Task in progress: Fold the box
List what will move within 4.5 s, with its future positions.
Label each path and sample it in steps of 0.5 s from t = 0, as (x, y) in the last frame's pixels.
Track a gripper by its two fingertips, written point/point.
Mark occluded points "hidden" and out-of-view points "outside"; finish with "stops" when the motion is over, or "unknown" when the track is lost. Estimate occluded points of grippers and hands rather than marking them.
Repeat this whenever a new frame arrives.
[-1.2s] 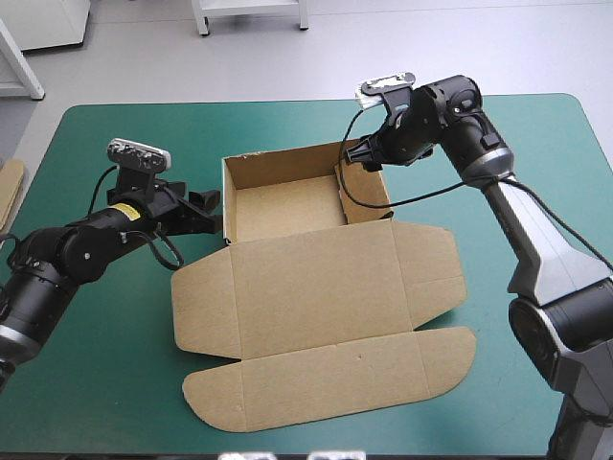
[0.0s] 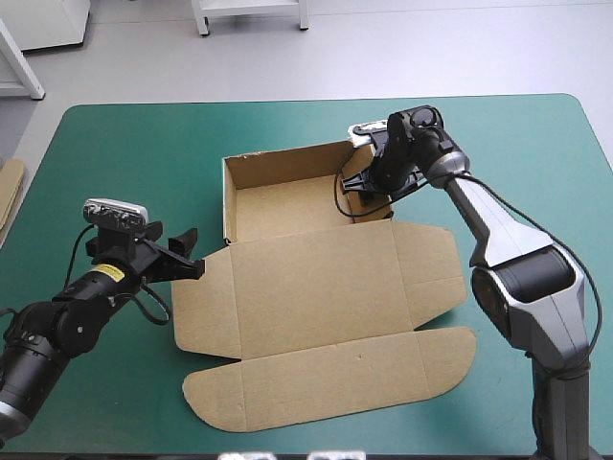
open cardboard box: (317, 282) (365, 273) (412, 264) (460, 255) (470, 266) (477, 272) stops
left gripper: (195, 230)/(203, 266) (190, 226)/(200, 264) (184, 222)/(197, 261) stops
right gripper: (366, 201)/(375, 198) (426, 199)/(435, 197) (486, 197)/(495, 196) (546, 196)/(555, 195) (558, 213)/(567, 213) (563, 221)/(576, 223) (553, 211)/(580, 219) (544, 202)/(584, 216) (546, 180)/(567, 155) (467, 258)/(468, 234)

